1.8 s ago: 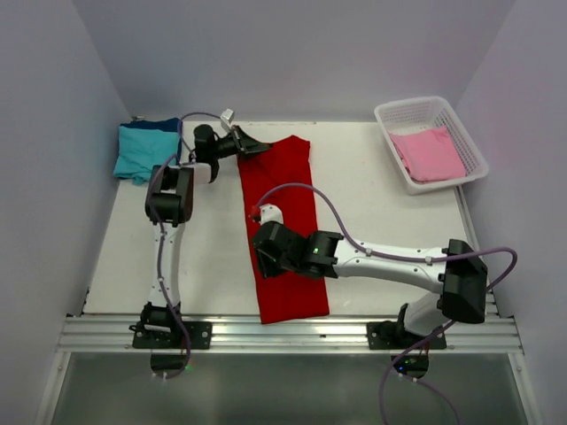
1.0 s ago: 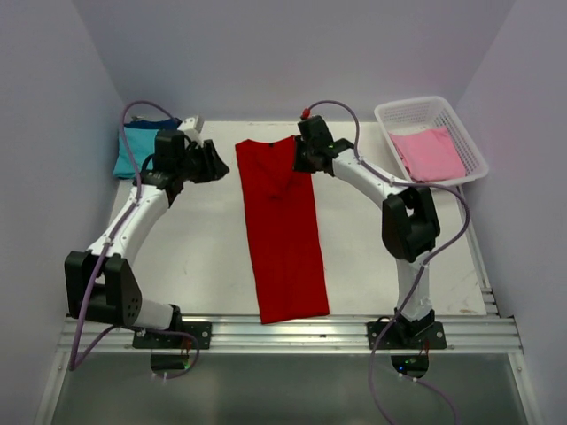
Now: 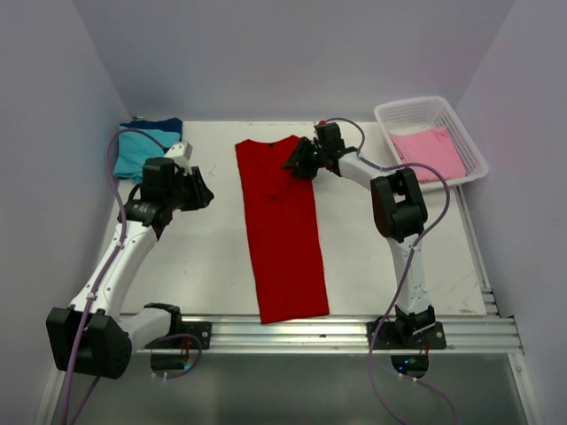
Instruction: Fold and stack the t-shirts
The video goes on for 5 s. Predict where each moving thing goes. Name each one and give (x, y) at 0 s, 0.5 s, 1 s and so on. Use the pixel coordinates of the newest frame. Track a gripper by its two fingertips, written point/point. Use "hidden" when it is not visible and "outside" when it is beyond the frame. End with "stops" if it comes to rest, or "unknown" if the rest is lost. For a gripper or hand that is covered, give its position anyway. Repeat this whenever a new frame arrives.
robot's left gripper: (204, 196)/(213, 195) (205, 198)/(212, 197) (205, 201)/(212, 200) (205, 201)/(211, 200) (205, 203)/(211, 203) (205, 203)/(211, 203) (205, 203)/(210, 202) (205, 205)/(210, 204) (205, 205)/(210, 204) (206, 205)/(210, 204) (235, 202)/(235, 202)
robot's right gripper: (283, 167)/(291, 173) (291, 170)/(298, 176) (288, 171)/(294, 176) (285, 174)/(288, 178) (283, 173)/(286, 178) (279, 181)/(283, 183) (280, 185)/(280, 185) (265, 175)/(265, 175) (254, 185)/(256, 187) (256, 190)/(258, 191) (284, 165)/(284, 165)

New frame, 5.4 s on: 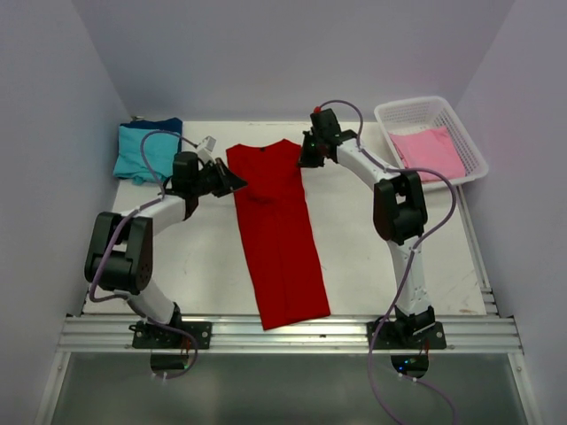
red t-shirt: (278, 231) (278, 230) (282, 223) (286, 217) stops
robot's left gripper: (247, 183)/(247, 183) (251, 184)/(251, 184) (251, 181)/(251, 181) (249, 174)/(249, 174) (246, 250)/(259, 247) (242, 287)/(257, 281) (261, 306)/(276, 302) (268, 302)/(276, 299) (268, 302)/(270, 301) stops
robot's right gripper: (298, 164)/(298, 164) (297, 169)/(297, 169) (299, 158)/(299, 158) (316, 146)/(328, 149) (318, 200)/(344, 201) (324, 256)/(346, 258) (328, 280)/(349, 283) (329, 284)/(346, 287) (325, 286)/(340, 288) (325, 291)/(335, 292) (326, 295)/(326, 295)

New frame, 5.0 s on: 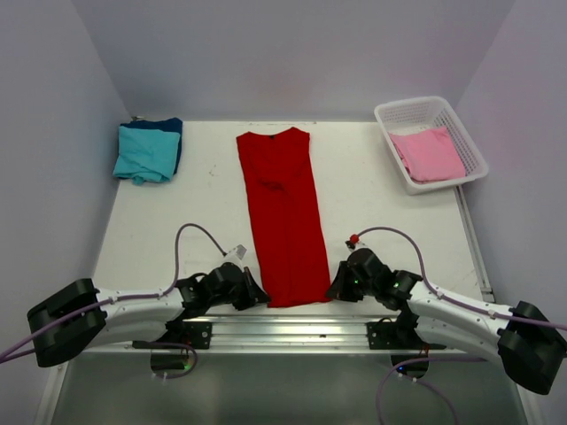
red t-shirt: (286, 217) (285, 219) (282, 214) (280, 205) (278, 196) (278, 190) (278, 186) (278, 186) (278, 186) (275, 184) (273, 182)
robot's left gripper: (270, 299)/(270, 299) (270, 303)/(270, 303) (257, 287)/(257, 287) (256, 261)/(256, 261) (246, 233)/(246, 233) (250, 211)/(250, 211) (215, 165)/(241, 157) (229, 181)/(249, 177) (270, 185)/(270, 185) (265, 187)/(265, 187) (246, 172)/(252, 170)
robot's right gripper: (326, 295)/(326, 295) (322, 297)/(322, 297) (318, 279)/(318, 279) (312, 258)/(312, 258) (308, 220)/(308, 220) (300, 206)/(300, 206) (296, 162)/(324, 162) (309, 178)/(321, 178) (287, 188)/(287, 188) (285, 187)/(285, 187) (289, 184)/(289, 184)

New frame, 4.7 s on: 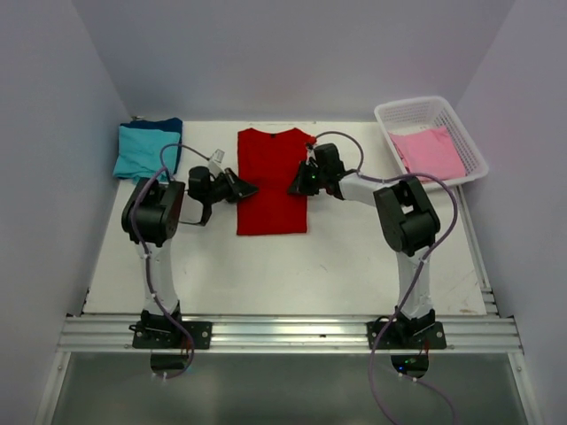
red t-shirt: (273, 182) (273, 182) (273, 182) (273, 182) (273, 182) (273, 182) (273, 182) (272, 186) (275, 201) (277, 213) (277, 212)
robot's left gripper: (258, 188)/(258, 188) (233, 196)/(245, 195) (232, 245)/(245, 242) (242, 242)/(252, 238) (243, 239)/(252, 236) (229, 237)/(242, 230) (237, 224)/(247, 218) (246, 232)/(248, 230) (247, 243)/(247, 243) (243, 245)/(243, 245) (243, 236)/(243, 236)
robot's right gripper: (287, 191)/(287, 191) (281, 200)/(301, 201) (291, 230)/(314, 229) (293, 232)/(310, 234) (289, 226)/(302, 229) (291, 226)/(304, 229) (296, 228)/(306, 230) (301, 230)/(301, 230) (304, 239)/(304, 239) (309, 249)/(309, 249) (312, 234)/(312, 234)

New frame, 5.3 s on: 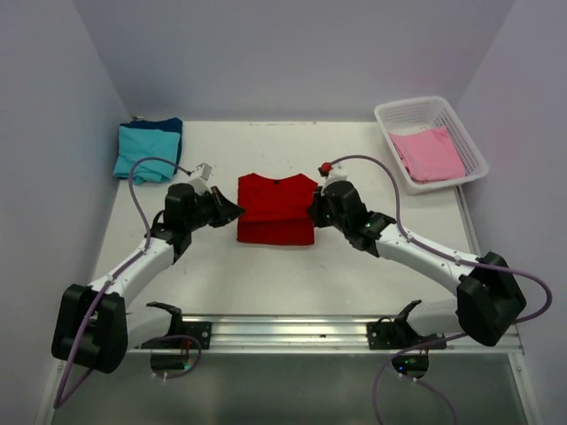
red t-shirt: (276, 211) (275, 200) (274, 187) (274, 185) (274, 185) (274, 188) (275, 205) (275, 224) (275, 224) (276, 220) (276, 219)
robot's left gripper: (244, 210)/(244, 210) (248, 184)/(248, 184) (251, 164)/(251, 164) (230, 156)/(247, 145) (257, 160)/(257, 160) (271, 184)/(271, 184) (273, 218)/(273, 218) (269, 240)/(269, 240) (286, 210)/(286, 210) (289, 198)/(289, 198) (255, 179)/(255, 179)
robot's right gripper: (310, 210)/(310, 210) (304, 179)/(304, 179) (297, 164)/(297, 164) (296, 166)/(322, 168) (291, 167)/(291, 167) (274, 195)/(274, 195) (279, 211)/(279, 211) (285, 232)/(285, 232) stops

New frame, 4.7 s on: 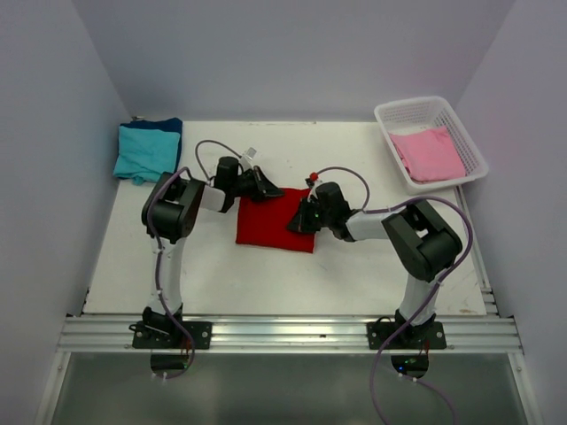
red t-shirt: (276, 219) (276, 219) (275, 218) (275, 218) (277, 220) (276, 221) (254, 197) (193, 139) (136, 135) (136, 138) (151, 139)
robot's left gripper: (283, 192)/(283, 192) (246, 181)/(247, 180) (228, 213)/(244, 204) (233, 219)/(250, 211) (267, 219)/(274, 218) (269, 223)/(269, 223) (256, 205)/(257, 205) (188, 131)/(188, 131) (120, 112)/(120, 111) (140, 158)/(140, 158) (137, 109)/(137, 109)
robot's right gripper: (287, 228)/(287, 228) (288, 230)/(288, 230) (284, 227)/(284, 227) (285, 228)/(285, 228) (285, 228)/(285, 228) (285, 228)/(285, 228) (292, 211)/(314, 209) (312, 233)/(336, 231) (321, 247)/(347, 244) stops

